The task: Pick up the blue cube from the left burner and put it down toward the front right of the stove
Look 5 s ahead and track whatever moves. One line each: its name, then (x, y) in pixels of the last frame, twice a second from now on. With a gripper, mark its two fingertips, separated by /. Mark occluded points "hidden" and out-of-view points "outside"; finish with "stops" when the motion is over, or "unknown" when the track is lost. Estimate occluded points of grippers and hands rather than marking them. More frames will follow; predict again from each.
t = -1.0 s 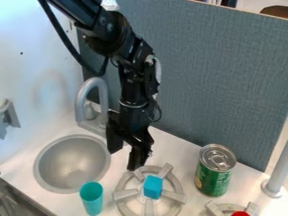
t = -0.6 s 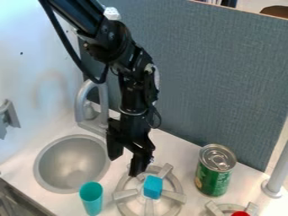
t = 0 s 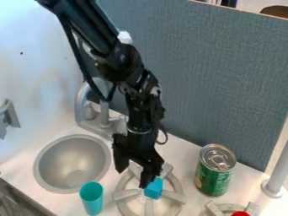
blue cube: (153, 187) (153, 187) (153, 187) (153, 187) (153, 187) (152, 187) (154, 194) (162, 206) hidden hidden hidden
black robot gripper: (120, 171)/(143, 187) (123, 178)/(147, 192) (128, 179)/(153, 191) (136, 182)/(161, 193) (141, 185)/(164, 195) (142, 186)/(162, 195) (144, 193)/(162, 203) (152, 203)/(170, 214) outside outside outside

